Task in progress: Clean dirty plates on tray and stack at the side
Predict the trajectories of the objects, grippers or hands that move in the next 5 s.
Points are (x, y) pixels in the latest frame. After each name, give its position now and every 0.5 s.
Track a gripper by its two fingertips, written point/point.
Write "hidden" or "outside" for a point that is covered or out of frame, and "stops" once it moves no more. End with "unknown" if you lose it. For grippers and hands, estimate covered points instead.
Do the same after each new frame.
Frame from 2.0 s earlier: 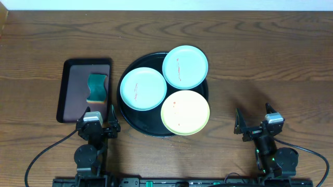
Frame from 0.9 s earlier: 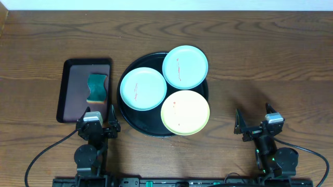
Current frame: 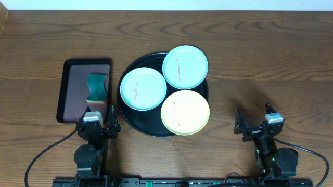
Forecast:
robot's left gripper: (90, 107)/(111, 106) (90, 107)/(111, 106) (91, 108)/(112, 106) (84, 96)/(107, 94) (78, 80)/(102, 79) (85, 71)/(108, 69) (81, 69)/(105, 68) (81, 70)/(104, 69) (83, 72)/(106, 71) (79, 73)/(102, 70) (84, 82)/(104, 78)
robot's right gripper: (237, 109)/(265, 104) (237, 109)/(265, 104) (239, 107)/(267, 103) (244, 95)/(275, 89) (238, 64)/(267, 58) (229, 56)/(255, 53) (189, 54)/(209, 56) (169, 72)/(177, 72) (163, 85)/(169, 84) (164, 89)/(166, 89) (164, 88)/(164, 88)

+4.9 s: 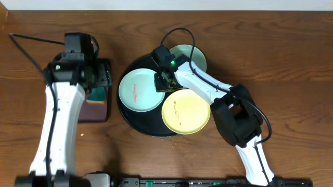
green sponge: (97, 88) (97, 89) (97, 89) (97, 89) (94, 87) (87, 82) (86, 81) (88, 83) (90, 85) (121, 85) (132, 91)
robot's left gripper: (84, 79)/(105, 76) (83, 86)/(99, 82) (91, 88)/(102, 86) (98, 89)/(99, 89) (87, 78)/(88, 78) (82, 77)/(83, 77) (81, 76)/(83, 76) (84, 82)/(86, 81) (88, 83)/(89, 82) (120, 82)/(122, 82) (129, 90)/(131, 89)

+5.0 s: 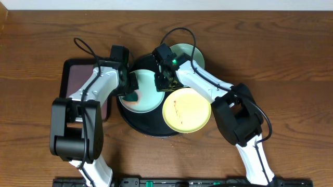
green sponge: (132, 91) (141, 91) (135, 91) (137, 91) (137, 91) (120, 75) (104, 67) (95, 72) stops
light blue plate: (142, 91) (142, 91) (142, 91) (142, 91) (142, 91) (141, 91) (143, 86) (146, 78) (148, 74) (151, 73) (161, 71)
robot's left gripper: (129, 90)/(131, 89) (139, 90)/(140, 90) (133, 91)/(134, 91) (133, 90)/(135, 90) (132, 92)/(134, 91) (122, 72)/(123, 72) (93, 71)/(94, 70) stops
robot's right gripper: (164, 88)/(164, 88) (164, 88)/(164, 88) (164, 88)/(164, 88) (164, 88)/(164, 88) (164, 88)/(164, 88) (164, 88)/(164, 88) (163, 82)/(163, 82) (163, 72)/(163, 72) (160, 67)/(160, 67) (162, 74)/(162, 74) (189, 57)/(189, 57)

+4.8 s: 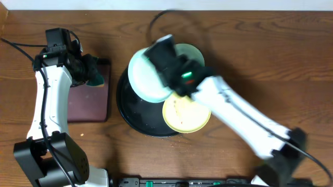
green sponge: (95, 72) (94, 71) (98, 71) (114, 72) (116, 74) stops
light blue plate: (153, 75) (171, 65) (194, 56) (229, 56) (233, 69) (236, 80) (237, 83) stops
yellow plate: (187, 110) (187, 110) (187, 110) (187, 110) (187, 110) (187, 110) (187, 110) (187, 110) (187, 110) (183, 110) (162, 102)
robot's left gripper: (91, 72)/(93, 71) (91, 69)/(92, 68) (93, 68)/(95, 68) (111, 70)/(112, 70) (112, 72)/(114, 71) (115, 72)/(117, 71) stops
robot's right gripper: (174, 65)/(174, 65) (203, 55)/(203, 55) (220, 55)/(220, 55) (264, 59)/(264, 59) (264, 78)/(264, 78) (259, 84)/(259, 84) (256, 91)/(263, 93) (234, 86)/(243, 88) (206, 101)/(215, 100) (207, 103)/(207, 103) (182, 95)/(182, 95)

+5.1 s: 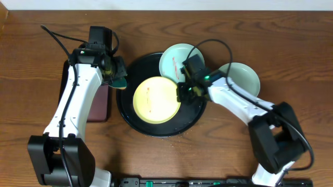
green sponge: (118, 75) (120, 79) (131, 90) (144, 101) (151, 103) (150, 104) (153, 106) (152, 105) (145, 105) (156, 101) (145, 100)
robot's left gripper: (115, 73)/(117, 73) (117, 76)/(118, 76) (125, 86)/(127, 86) (142, 102)/(143, 102) (156, 100)/(157, 100) (142, 105)/(144, 105) (157, 106)/(158, 106) (149, 98)/(151, 98) (145, 106)/(146, 106) (155, 98)/(156, 98) (140, 100)/(141, 100)

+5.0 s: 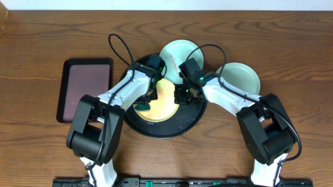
green sponge: (145, 100) (130, 92) (116, 85) (105, 83) (99, 85) stops
yellow plate: (156, 100) (156, 101) (157, 101) (161, 96) (167, 85) (170, 64) (175, 73) (163, 92) (224, 65) (232, 76) (237, 84)
robot's left gripper: (140, 100)/(141, 100) (156, 93)/(157, 93) (122, 82)/(124, 82) (93, 84)/(95, 83) stops
robot's right gripper: (178, 101)/(178, 101) (178, 101)/(178, 101) (178, 101)/(178, 101) (181, 98)/(181, 98) (189, 77)/(189, 77) (185, 62)/(185, 62) (188, 63)/(188, 63) (184, 81)/(184, 81) (253, 69)/(253, 69) (275, 86)/(275, 86) (256, 91)/(259, 92)

